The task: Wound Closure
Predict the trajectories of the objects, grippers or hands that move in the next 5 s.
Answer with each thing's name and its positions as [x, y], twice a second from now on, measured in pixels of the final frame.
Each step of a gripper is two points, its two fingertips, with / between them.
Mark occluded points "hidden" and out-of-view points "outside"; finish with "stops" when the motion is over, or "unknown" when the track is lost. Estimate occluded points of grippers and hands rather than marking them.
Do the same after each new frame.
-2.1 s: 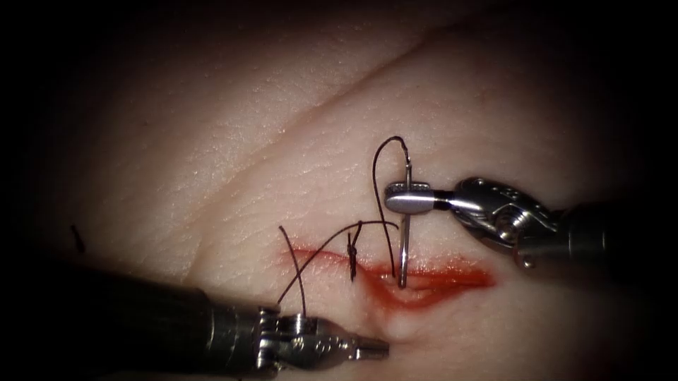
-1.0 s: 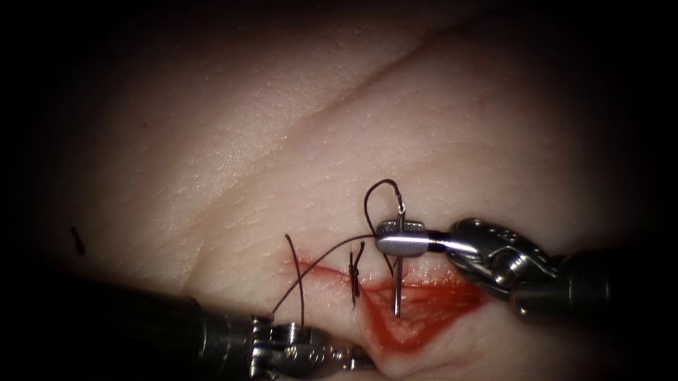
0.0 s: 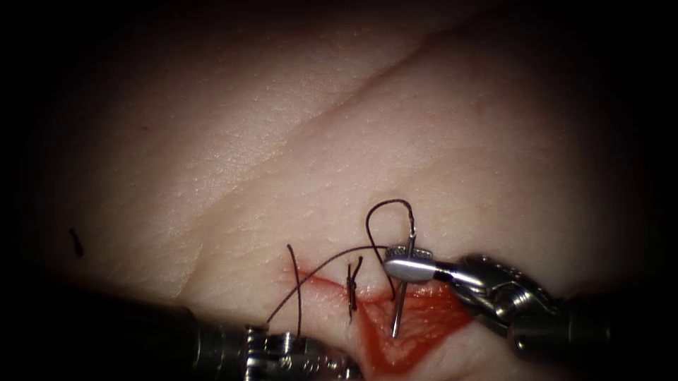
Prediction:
curved suture needle: [404, 286] [397, 295] [395, 317] [399, 287] [403, 262] [403, 261] [402, 262] [400, 272] [395, 300] [387, 336] [383, 368]
black suture thread: [343, 262] [340, 270] [335, 273] [335, 257] [333, 249] [327, 265] [327, 265] [326, 270] [331, 271] [333, 279] [329, 290]
left gripper: [370, 374]/[370, 380] [371, 371]/[371, 378] [378, 359]/[378, 368] [386, 349]/[386, 359] [394, 333]/[395, 347] [402, 301]/[405, 337] [411, 296]/[414, 353] [416, 302]/[419, 329] [414, 321]/[414, 342] [403, 356]/[400, 366] outside
right gripper: [386, 252]/[385, 267] [376, 268]/[372, 283] [378, 308]/[378, 327] [406, 262]/[413, 297] [428, 228]/[440, 276] [426, 241]/[435, 290] [427, 248]/[435, 298] [435, 263]/[443, 314] [422, 288]/[429, 343] [403, 291]/[407, 347] [391, 289]/[392, 343]

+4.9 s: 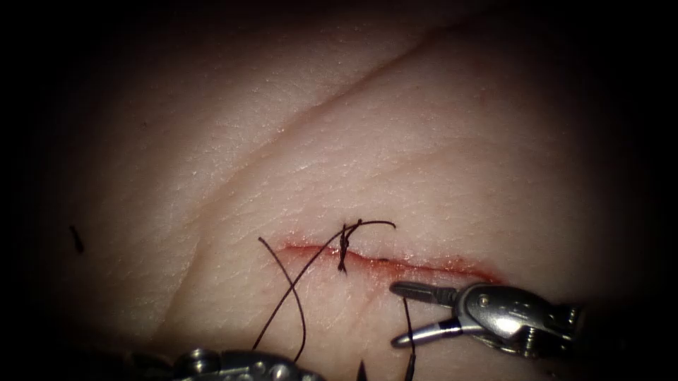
curved suture needle: [387, 370] [356, 353] [326, 335] [310, 319] [310, 303] [240, 257] [167, 215] [164, 220] [163, 226] [165, 250] [135, 241]
black suture thread: [328, 290] [333, 293] [337, 296] [344, 300] [354, 306] [383, 270] [387, 238] [385, 238] [383, 242] [375, 258] [360, 251]
left gripper: outside outside outside [296, 352]/[295, 374] [269, 332]/[270, 362] [190, 289]/[193, 320] [108, 252]/[112, 284] [104, 259]/[108, 292] [104, 266]/[108, 299] [108, 291]/[112, 323] outside
right gripper: [391, 287]/[392, 343] [393, 306]/[394, 343] [396, 324]/[395, 343] [397, 334]/[396, 343] outside outside [437, 313]/[426, 374] [417, 280]/[404, 338] [396, 293]/[391, 318] outside outside

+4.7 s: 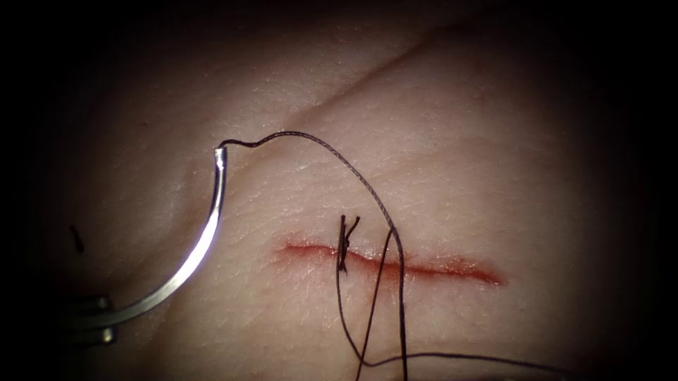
curved suture needle: [166, 260] [119, 231] [72, 202] [17, 143] hidden hidden hidden [16, 143] [14, 145] stops
black suture thread: [372, 265] [354, 244] [336, 224] [336, 216] [333, 218] [328, 218] [309, 214] [291, 211] [285, 210] [297, 208] [296, 209]
right gripper: outside outside [467, 337]/[464, 344] [466, 315]/[450, 372] [438, 288]/[422, 346] [412, 272]/[396, 329] outside outside outside outside [426, 285]/[410, 343]

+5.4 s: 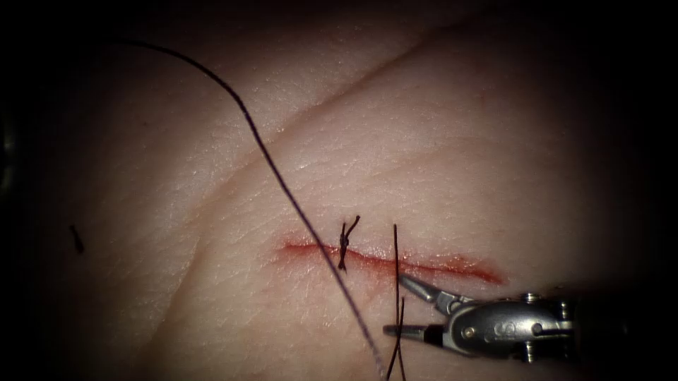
curved suture needle: [7, 150] [7, 151] [10, 158] [17, 172] [23, 173] stops
black suture thread: [293, 212] [315, 206] [313, 204] [289, 206] [292, 207] [305, 206] [332, 195] [345, 190] stops
right gripper: [399, 278]/[383, 330] [407, 319]/[405, 328] [413, 352]/[411, 361] outside outside [432, 328]/[420, 378] [439, 305]/[428, 363] [428, 286]/[418, 346] [424, 282]/[416, 341] [471, 298]/[477, 357] [492, 252]/[496, 311]

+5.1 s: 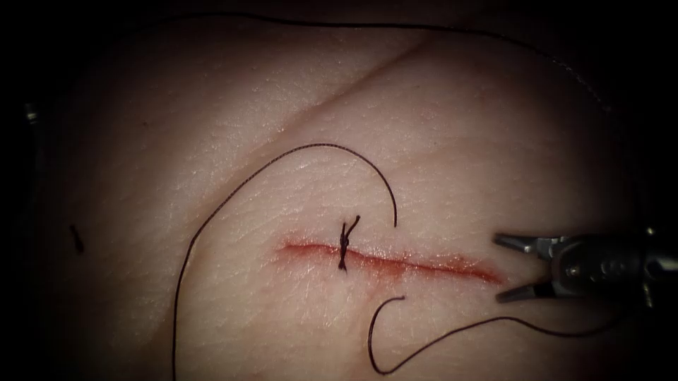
curved suture needle: [25, 174] [30, 176] [37, 180] [52, 190] [82, 186] [93, 181] [93, 180] stops
black suture thread: [349, 193] [341, 197] [341, 197] [349, 196] [354, 197] [358, 192] [363, 187] [369, 181] [371, 180] [373, 180] [375, 175]
right gripper: [495, 239]/[497, 298] [408, 279]/[407, 341] [376, 275]/[374, 332] [381, 304]/[381, 312] outside outside outside [402, 268]/[397, 324] outside outside outside

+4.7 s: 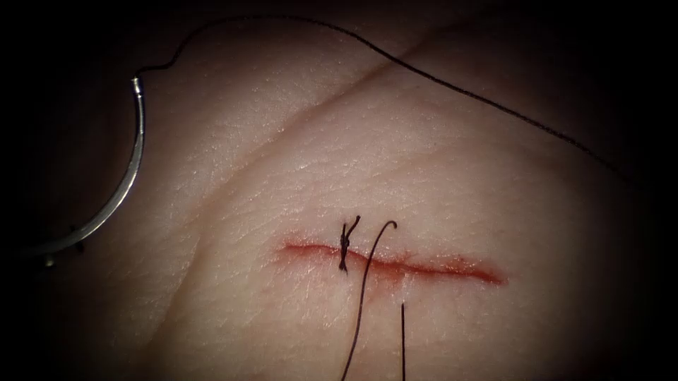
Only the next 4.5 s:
curved suture needle: [97, 183] [99, 182] [101, 181] [98, 173] [89, 156] [79, 139] [81, 116] [82, 107] [79, 117] [77, 120]
black suture thread: [374, 180] [376, 172] [379, 164] [388, 161] [406, 166] [424, 171] [450, 180] [460, 183] [453, 181] [460, 183]
left gripper: [47, 232]/[54, 261] [48, 231]/[56, 261] [50, 230]/[57, 260] [46, 224]/[54, 253] [34, 211]/[42, 238] [22, 198]/[31, 222] [30, 171]/[39, 194] [34, 162]/[43, 185] [27, 178]/[36, 200] [24, 180]/[32, 203]
right gripper: outside outside outside [425, 296]/[422, 358] outside outside outside [458, 302]/[447, 335] [438, 187]/[419, 246] [354, 140]/[329, 194]

